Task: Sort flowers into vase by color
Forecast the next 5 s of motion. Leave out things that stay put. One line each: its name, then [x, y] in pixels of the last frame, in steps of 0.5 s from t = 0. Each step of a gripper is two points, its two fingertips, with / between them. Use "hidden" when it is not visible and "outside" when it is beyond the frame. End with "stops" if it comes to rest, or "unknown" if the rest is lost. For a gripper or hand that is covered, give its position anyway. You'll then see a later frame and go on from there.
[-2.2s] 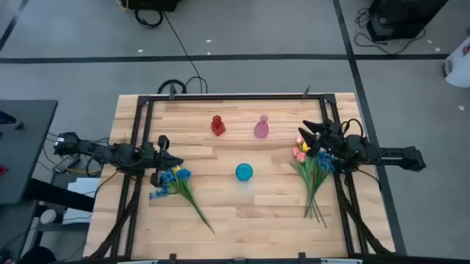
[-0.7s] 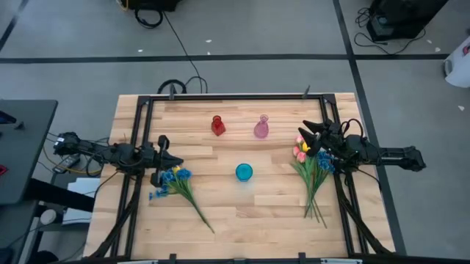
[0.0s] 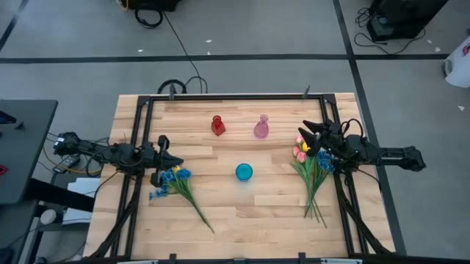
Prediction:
yellow tulip: [308, 177] [308, 177] [308, 177] [308, 177] [308, 177] [308, 177] [308, 177] [308, 177] [306, 174] [292, 173] [277, 173]
robot's left gripper: [183, 162]/[183, 162] [183, 162]/[183, 162] [183, 161]/[183, 161] [181, 160]/[181, 160] [178, 152]/[178, 152] [177, 150]/[177, 151] [177, 149]/[177, 151] stops
robot's right gripper: [298, 128]/[303, 121] [298, 128]/[303, 121] [298, 128]/[303, 121] [301, 125]/[305, 118] [289, 140]/[291, 132] [277, 165]/[282, 157] [302, 184]/[310, 177] [306, 187]/[312, 183] [310, 181]/[310, 181] [308, 160]/[308, 159] [292, 162]/[293, 161]

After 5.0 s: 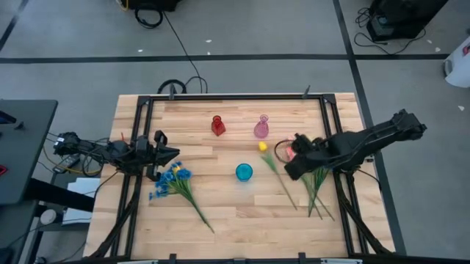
yellow tulip: [277, 173] [271, 176] [272, 176] [272, 176] [260, 164] [248, 153] [238, 145] [236, 149] [234, 153] [232, 157] [232, 157]
robot's left gripper: [180, 152]/[180, 154] [181, 153]/[180, 154] [181, 153]/[181, 154] [181, 153]/[181, 155] [181, 153]/[181, 155] [184, 163]/[184, 165] [198, 161]/[198, 165] [208, 162]/[209, 173] stops
robot's right gripper: [292, 162]/[293, 161] [276, 182]/[280, 177] [272, 182]/[277, 177] [272, 184]/[276, 179] [277, 180]/[277, 180] [264, 164]/[264, 164] [239, 150]/[239, 150] [230, 154]/[230, 154] [233, 162]/[234, 158] [264, 167]/[267, 160] [305, 181]/[311, 177]

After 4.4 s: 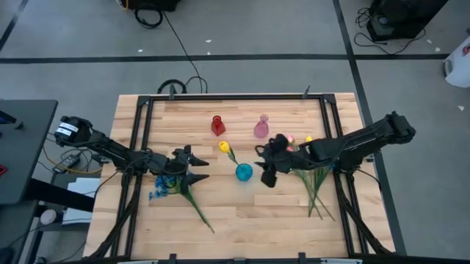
yellow tulip: [311, 173] [311, 173] [311, 173] [304, 165] [284, 151] [250, 146] [242, 151] [233, 157] [225, 165] stops
robot's right gripper: [257, 164]/[260, 157] [305, 180]/[310, 175] [307, 180]/[313, 177] [310, 175]/[311, 175] [285, 157]/[286, 157] [250, 155]/[251, 154] [243, 154]/[243, 153] [238, 160]/[239, 159] [239, 166]/[243, 158] [247, 165]/[253, 153] [258, 166]/[264, 155]

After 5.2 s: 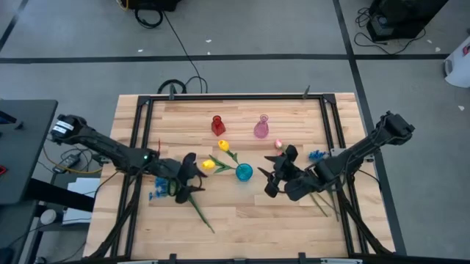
yellow tulip: [223, 166] [223, 166] [223, 166] [223, 166] [223, 166] [223, 166] [223, 166] [223, 166] [223, 166] [228, 151] [230, 144]
blue flower bunch: [184, 188] [184, 188] [184, 188] [184, 188] [184, 188] [184, 188] [184, 186] [176, 174] [169, 150] [181, 131] [195, 122]
yellow tulip: [190, 196] [190, 196] [190, 196] [190, 196] [190, 196] [190, 196] [191, 190] [189, 184] stops
robot's left gripper: [206, 179]/[204, 191] [200, 185]/[197, 198] [199, 195]/[195, 208] [201, 195]/[196, 207] [202, 196]/[197, 208] [196, 196]/[191, 204] [194, 194]/[193, 195] [188, 178]/[187, 180] [186, 150]/[186, 152] [200, 125]/[200, 127] [213, 117]/[213, 119]
robot's right gripper: [259, 169]/[265, 158] [262, 172]/[266, 163] [262, 168]/[266, 159] [261, 168]/[265, 159] [260, 166]/[264, 157] [260, 165]/[264, 157] [260, 165]/[264, 157] [259, 165]/[264, 156] [257, 158]/[262, 150] [251, 137]/[255, 129] [248, 131]/[251, 122]

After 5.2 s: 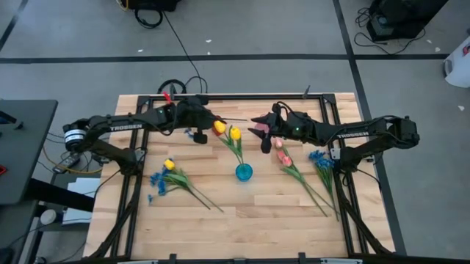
blue flower bunch: [201, 122] [208, 121] [208, 120] [208, 120] [208, 115] [208, 108] [208, 101] [204, 96] [200, 87] [199, 91] [196, 81]
robot's left gripper: [217, 117]/[216, 119] [222, 118]/[222, 120] [223, 119]/[223, 121] [223, 120]/[223, 122] [224, 120]/[223, 122] [223, 118]/[223, 121] [211, 108]/[212, 116] [206, 119]/[207, 126] [210, 109]/[211, 116] [216, 105]/[217, 112] [218, 92]/[220, 101]
robot's right gripper: [248, 129]/[251, 120] [248, 124]/[250, 118] [248, 123]/[249, 121] [247, 126]/[249, 118] [247, 127]/[249, 122] [248, 124]/[248, 123] [251, 116]/[251, 116] [250, 109]/[250, 108] [252, 102]/[252, 101] [251, 104]/[252, 103] [248, 96]/[248, 95]

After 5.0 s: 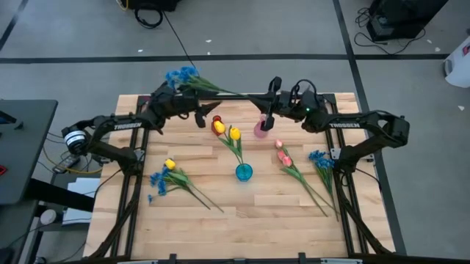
blue flower bunch: [196, 81] [198, 62] [198, 63] [193, 70] [193, 73] [194, 79] [200, 77] [207, 77] [207, 80] [219, 74] [234, 78]
robot's left gripper: [218, 92]/[220, 101] [217, 88]/[218, 98] [216, 86]/[216, 96] [218, 81]/[218, 91] [218, 78]/[219, 86] [222, 80]/[222, 82] [226, 83]/[226, 85] [230, 87]/[230, 89] [230, 89]/[231, 91] [227, 90]/[228, 98] [209, 96]/[211, 103]
robot's right gripper: [248, 96]/[248, 95] [251, 82]/[251, 81] [251, 86]/[252, 85] [250, 93]/[250, 92] [246, 96]/[247, 94] [244, 103]/[248, 94] [247, 104]/[252, 91] [229, 98]/[232, 90] [229, 93]/[230, 92] [239, 88]/[240, 86] [252, 97]/[253, 95]

